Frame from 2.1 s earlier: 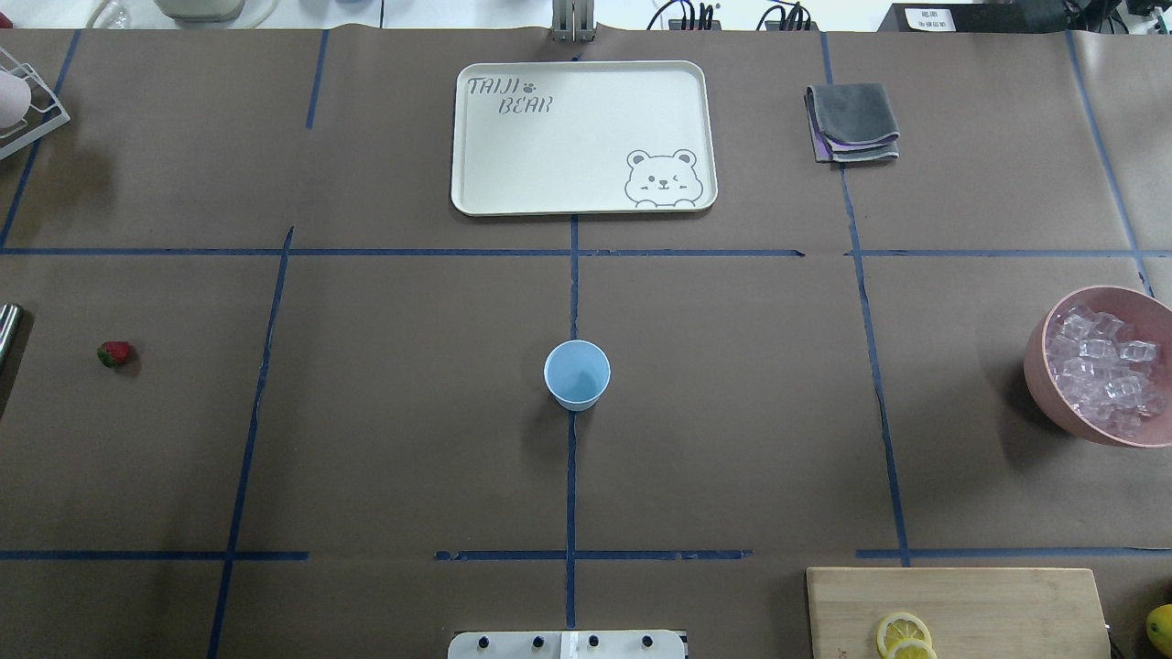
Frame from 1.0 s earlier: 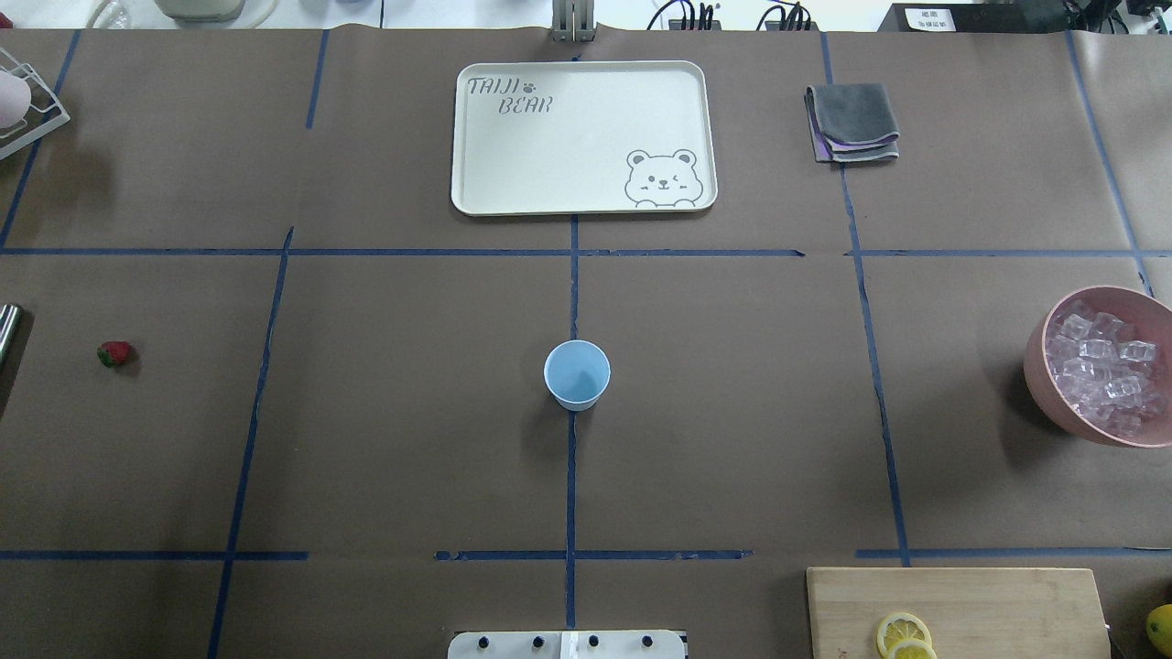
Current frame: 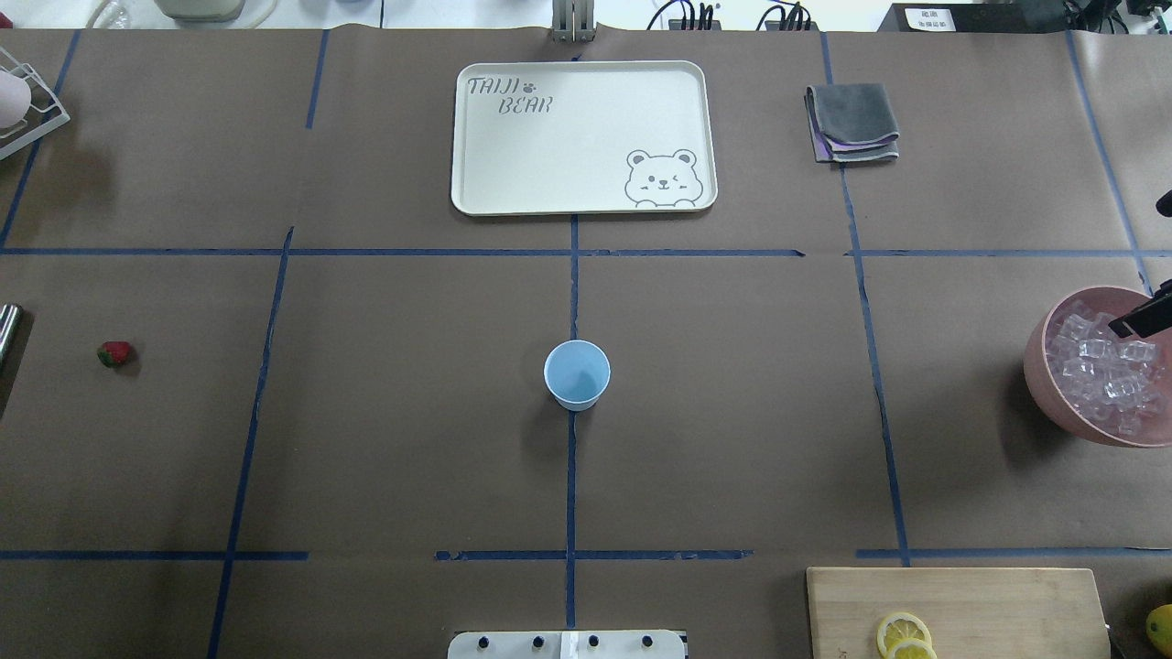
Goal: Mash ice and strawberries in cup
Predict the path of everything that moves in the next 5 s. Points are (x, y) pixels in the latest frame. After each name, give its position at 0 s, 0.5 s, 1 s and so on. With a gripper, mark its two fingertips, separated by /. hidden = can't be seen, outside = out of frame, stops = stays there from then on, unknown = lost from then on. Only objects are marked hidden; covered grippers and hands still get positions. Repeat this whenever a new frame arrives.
clear ice cube: (1086, 359) (1086, 359) (1086, 359) (1086, 357) (1086, 353) (1086, 350) (1091, 272) (992, 205) (815, 240) (667, 282) (602, 335)
robot's right gripper: (1116, 330)/(1163, 293) (1093, 347)/(1134, 311) (1084, 359)/(1122, 325) (1083, 363)/(1118, 331) (1087, 357)/(1104, 341) (1090, 341)/(1105, 328) (1094, 280)/(1111, 267) (991, 214)/(1014, 206) (808, 232)/(834, 227) (629, 293)/(656, 290) (583, 343)/(608, 339)

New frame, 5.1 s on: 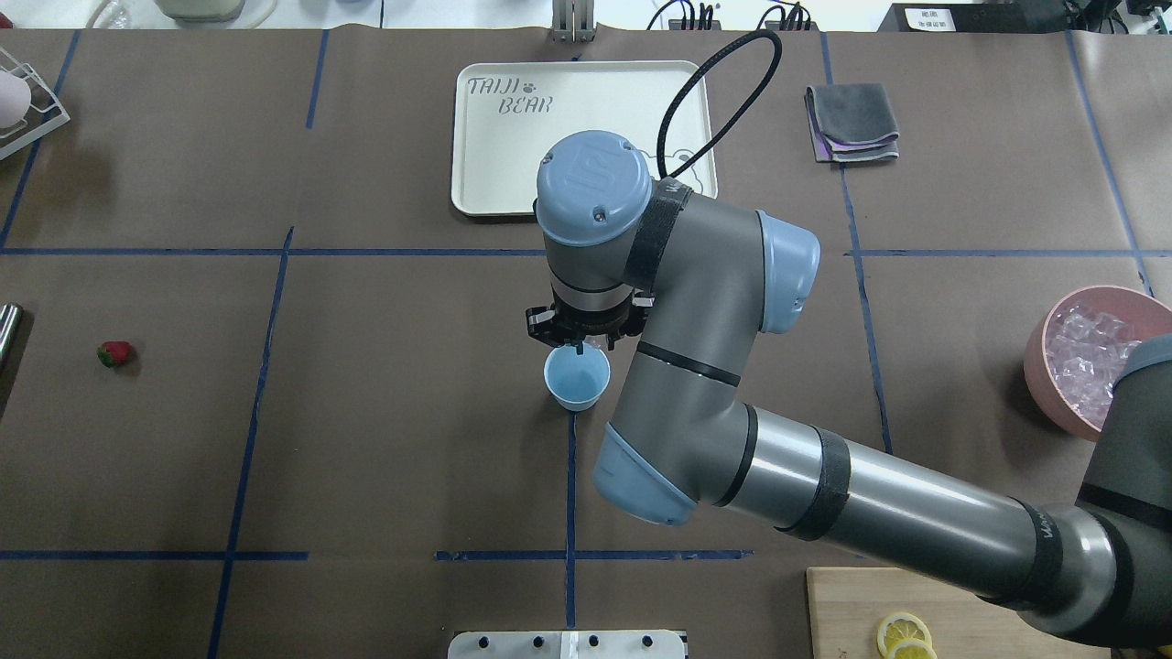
clear ice cube: (593, 342) (590, 357) (579, 384) stops
robot's right gripper: (582, 347)/(607, 343) (575, 364)/(600, 360) (555, 371)/(608, 363) (576, 316)/(651, 307) (721, 227)/(794, 215) (878, 197)/(949, 179) (1038, 197)/(1107, 176) (1144, 228)/outside outside (1149, 299)/outside (1130, 314)/outside

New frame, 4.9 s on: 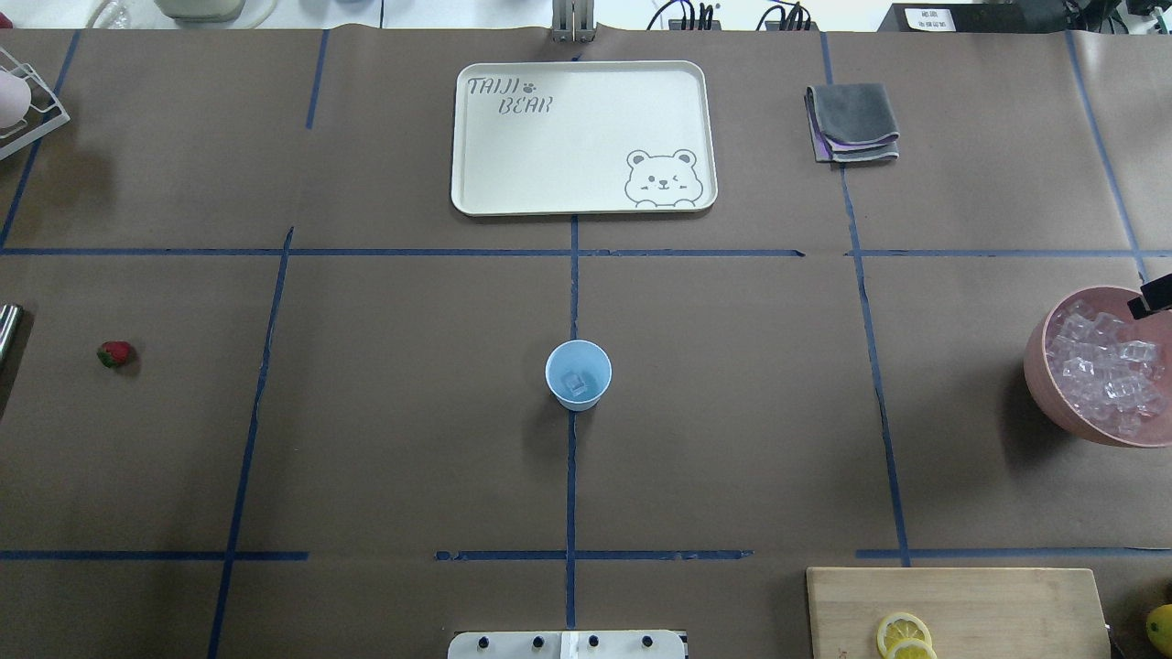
clear ice cube: (1108, 397) (1108, 397) (1108, 397) (1108, 397) (1111, 391) (1119, 374) (1089, 347) (993, 306) (897, 266) (807, 239) (731, 251)
robot's right gripper: (1132, 312)/outside (1100, 340)/(1170, 332) (1098, 377)/(1169, 370) (1096, 397)/(1157, 389) (1109, 402)/(1138, 398) (1116, 393)/(1134, 391) (1116, 346)/(1134, 345) (1047, 286)/(1066, 284) (912, 244)/(931, 242) (782, 247)/(803, 246) (709, 258)/(730, 258)

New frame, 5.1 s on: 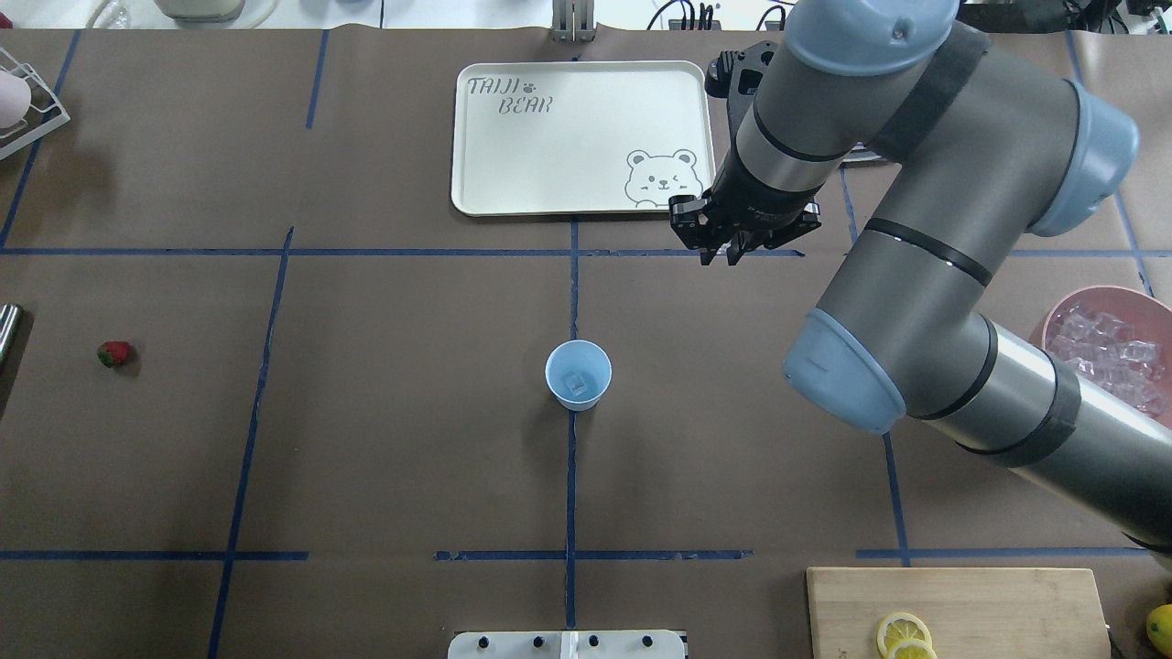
clear ice cube: (721, 253) (692, 254) (683, 258) (677, 260) (675, 262) (665, 260) (646, 264) (614, 294) (593, 334) (587, 358) (583, 379)
robot's right gripper: (704, 259)/(725, 259) (675, 262)/(695, 262) (668, 267)/(689, 267) (663, 270)/(684, 269) (662, 271)/(682, 271) (652, 270)/(673, 270) (637, 272)/(658, 272) (600, 297)/(620, 297) (576, 347)/(595, 347) (567, 372)/(587, 371) (541, 374)/(608, 372)

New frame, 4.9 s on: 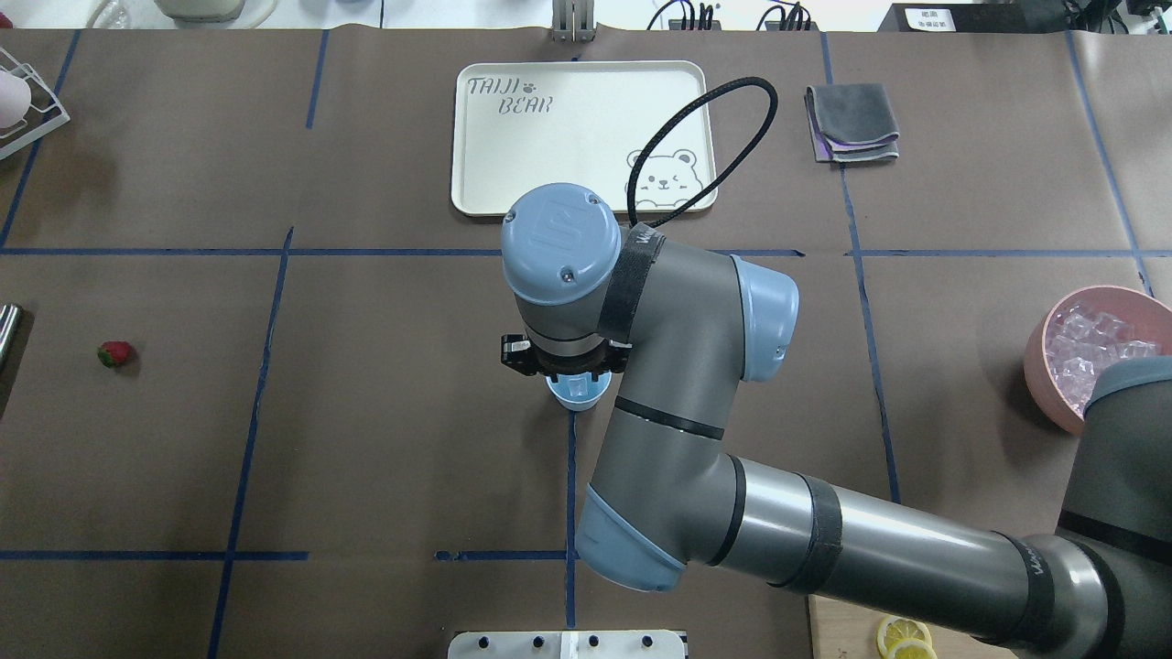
robot's right gripper: (543, 377)/(605, 374) (582, 305)/(659, 305) (730, 238)/(808, 231) (924, 250)/(999, 231) (1059, 263)/(1134, 238) (1129, 281)/outside (1170, 312)/outside outside outside outside outside

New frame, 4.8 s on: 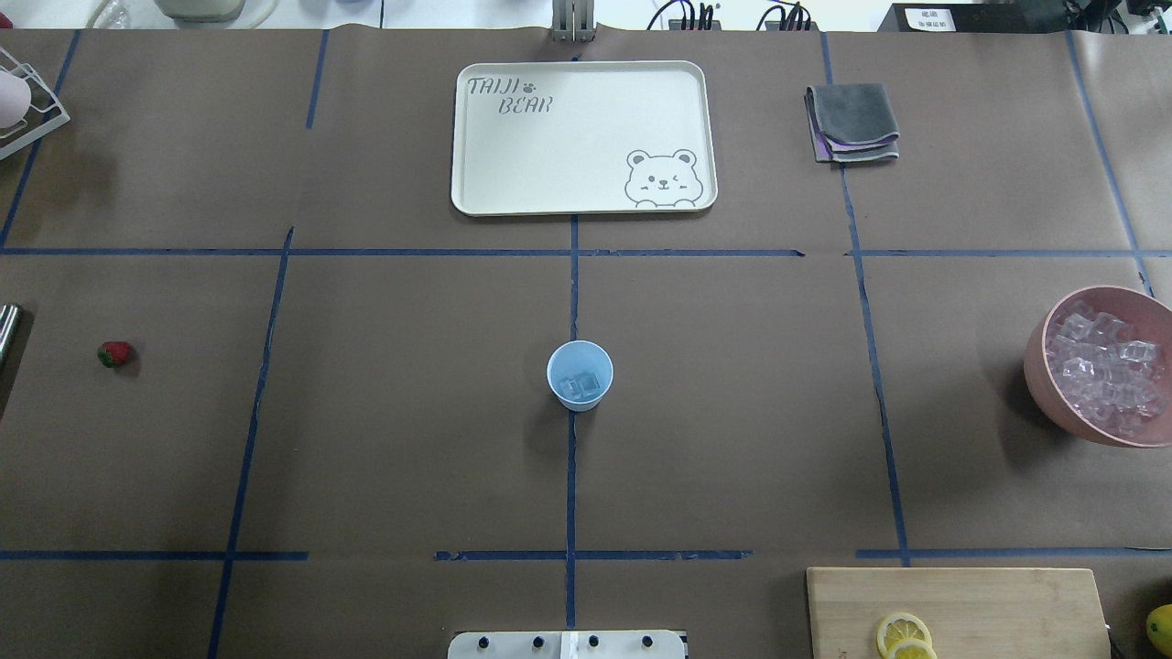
clear ice cube: (1135, 351) (1135, 351) (1135, 351) (1135, 351) (1135, 352) (1133, 354) (1126, 347) (1046, 286) (982, 246) (912, 229) (835, 234)
robot's right gripper: outside (1160, 320)/outside (1112, 334)/outside (1115, 348)/(1167, 344) (1117, 356)/(1160, 353) (1124, 360)/(1152, 358) (1115, 340)/(1135, 338) (1037, 281)/(1056, 278) (962, 242)/(982, 238) (904, 234)/(924, 230) (803, 238)/(824, 235)

